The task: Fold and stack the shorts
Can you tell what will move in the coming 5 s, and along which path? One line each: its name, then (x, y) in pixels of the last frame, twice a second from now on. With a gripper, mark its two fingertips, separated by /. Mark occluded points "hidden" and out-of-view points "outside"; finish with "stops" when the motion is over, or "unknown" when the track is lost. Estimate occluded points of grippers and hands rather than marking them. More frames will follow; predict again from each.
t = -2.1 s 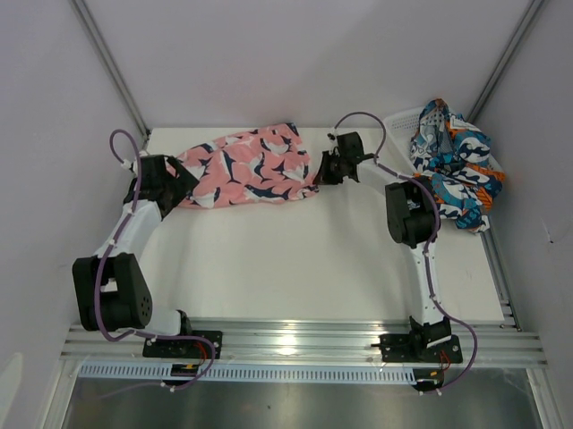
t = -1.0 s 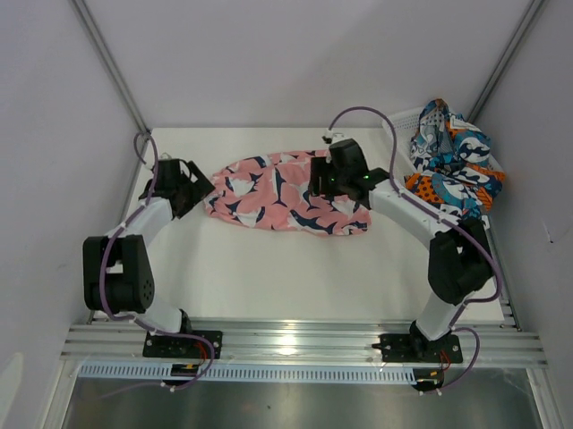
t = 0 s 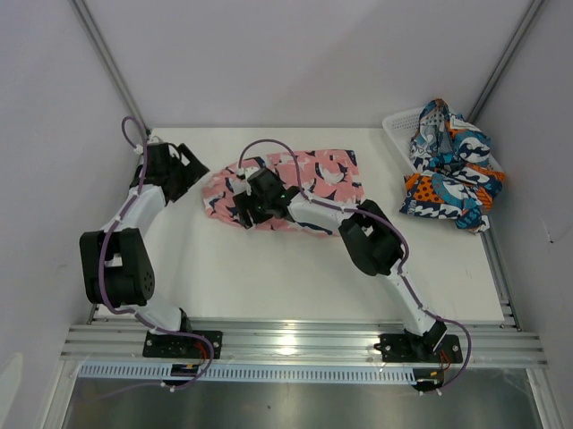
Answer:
pink shark-print shorts: (286, 192) (288, 197) (307, 225) (311, 226) (314, 222) (319, 217) (320, 216) (322, 214) stops
robot's left gripper: (187, 189)/(207, 171) (187, 191)/(207, 173) (199, 210)/(219, 192) (202, 227)/(222, 210) (206, 238)/(224, 221) (217, 242)/(230, 230) (230, 243)/(238, 236) (240, 242)/(240, 242) (238, 241)/(238, 241) (237, 241)/(237, 241) (235, 244)/(242, 239)
robot's right gripper: (242, 224)/(259, 215) (257, 229)/(257, 229) (292, 272)/(301, 264) (237, 273)/(250, 257) (240, 282)/(249, 268) (247, 267)/(247, 267) (253, 257)/(253, 257) (257, 252)/(257, 252) (265, 238)/(265, 238) (250, 242)/(250, 242) (247, 251)/(247, 251)

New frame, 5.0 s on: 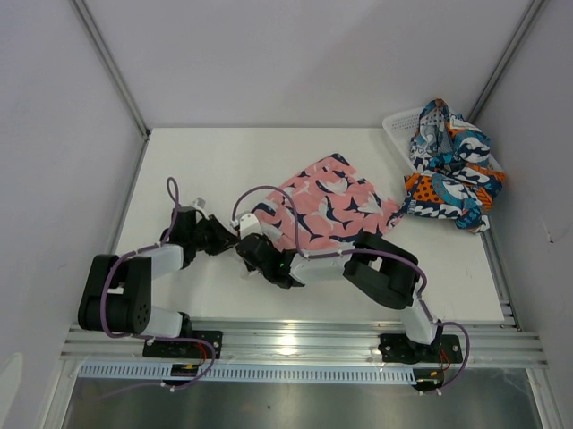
pink shark-print shorts: (323, 212) (321, 211) (321, 211) (320, 212) (317, 212) (315, 215) (314, 243) stops
robot's left gripper: (237, 242)/(240, 240) (234, 246)/(245, 236) (238, 245)/(241, 242) (236, 237)/(236, 237) (233, 231)/(233, 231) (234, 223)/(234, 223) (234, 222)/(234, 222) stops
robot's right gripper: (247, 251)/(247, 251) (244, 250)/(244, 250) (244, 250)/(244, 250) (246, 254)/(254, 249) (275, 241)/(276, 241) (272, 246)/(274, 245) (270, 244)/(277, 241) (334, 195)/(343, 196) (358, 201)/(368, 203) (356, 206)/(366, 208) (359, 207)/(359, 207)

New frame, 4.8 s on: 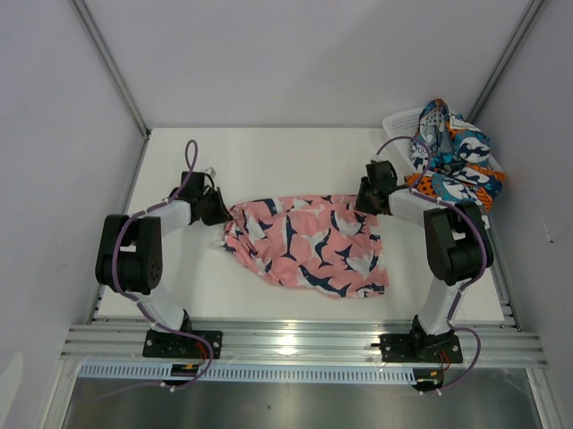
pink shark-print shorts: (312, 244) (313, 239) (315, 235) (316, 234) (316, 234) (311, 235) (290, 237) (269, 238) (255, 238) (256, 235) (256, 233)
robot's left gripper: (231, 219)/(231, 219) (231, 219)/(231, 219) (231, 219)/(231, 219) (231, 219)/(231, 219) (230, 219)/(230, 219) (230, 217)/(230, 217) (228, 208)/(228, 208) (221, 176)/(221, 176) (220, 180)/(220, 180) (225, 186)/(225, 186) (221, 180)/(221, 180)
robot's right gripper: (357, 207)/(362, 209) (366, 202)/(366, 202) (383, 192)/(383, 192) (374, 189)/(383, 192) (348, 198)/(348, 198) (313, 231)/(313, 231) (307, 248)/(307, 248) (261, 256)/(261, 256) (234, 255)/(234, 255) (238, 246)/(238, 246) (274, 218)/(274, 218)

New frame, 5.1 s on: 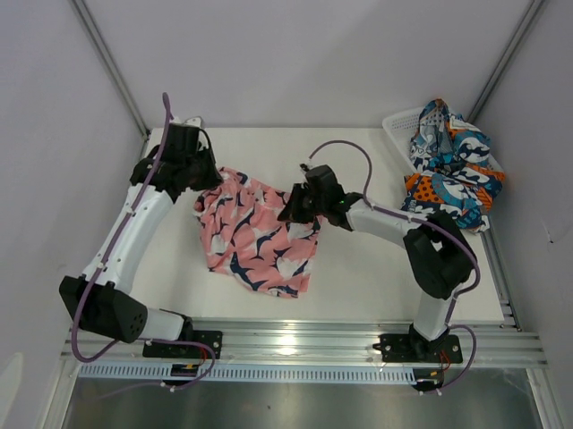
pink shark-print shorts: (256, 233) (264, 239) (266, 241) (268, 244) (271, 246) (272, 246) (277, 242) (277, 240) (272, 242) stops
robot's left gripper: (221, 181)/(221, 181) (243, 187)/(243, 187) (260, 197)/(260, 197) (279, 205)/(279, 205) (294, 209)/(294, 209) (287, 223)/(312, 208) (267, 196)/(295, 181) (252, 228)/(280, 223) (270, 234)/(297, 236) (274, 236)/(291, 238) (276, 245)/(295, 248)
robot's right gripper: (279, 218)/(279, 218) (310, 236)/(310, 236) (309, 236)/(309, 236) (308, 235)/(308, 235) (308, 234)/(308, 234) (310, 233)/(310, 233) (318, 234)/(318, 234) (314, 220)/(324, 224) (306, 226)/(315, 232) (308, 222)/(315, 229) (303, 232)/(311, 235)

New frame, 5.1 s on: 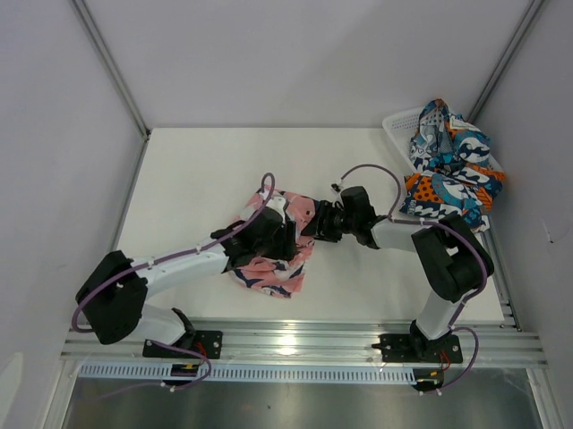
pink shark-print shorts: (271, 242) (272, 242) (271, 243) (268, 239) (268, 232) (267, 228) (267, 227) (266, 225) (267, 223) (298, 211) (315, 213)
robot's left gripper: (277, 246)/(296, 250) (281, 249)/(294, 252) (290, 261)/(291, 262) (287, 255)/(288, 255) (272, 245)/(276, 245) (227, 216)/(236, 213) (212, 215)/(234, 207) (209, 221)/(235, 213) (201, 224)/(228, 216) (203, 226)/(230, 218) (235, 220)/(260, 212)
robot's right gripper: (302, 232)/(311, 235) (303, 239)/(312, 241) (304, 240)/(305, 241) (300, 229)/(302, 229) (297, 214)/(309, 214) (282, 223)/(309, 228) (262, 252)/(284, 271) (252, 260)/(268, 282) (250, 244)/(260, 266) (311, 237)/(311, 237) (354, 237)/(354, 237)

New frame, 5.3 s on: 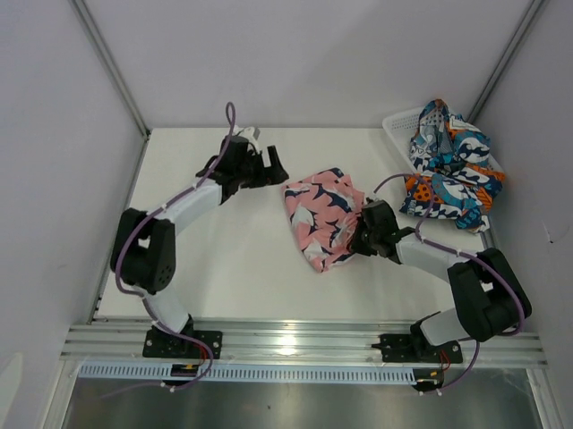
pink shark-print shorts: (323, 217) (320, 218) (316, 218) (305, 224) (298, 230) (295, 234) (294, 236) stops
robot's left gripper: (263, 180)/(287, 177) (291, 166)/(312, 174) (298, 192)/(304, 194) (263, 218)/(263, 218) (245, 249)/(266, 246) (235, 237)/(260, 230) (238, 240)/(264, 233) (254, 234)/(254, 234) (241, 234)/(241, 234) (225, 242)/(246, 236) (231, 237)/(255, 230)
robot's right gripper: (348, 247)/(348, 247) (345, 249)/(345, 249) (344, 249)/(344, 249) (339, 241)/(339, 241) (324, 227)/(337, 229) (324, 226)/(340, 229) (323, 228)/(336, 230) (330, 232)/(330, 232) (331, 232)/(331, 232) (327, 231)/(332, 232) (324, 231)/(332, 233)

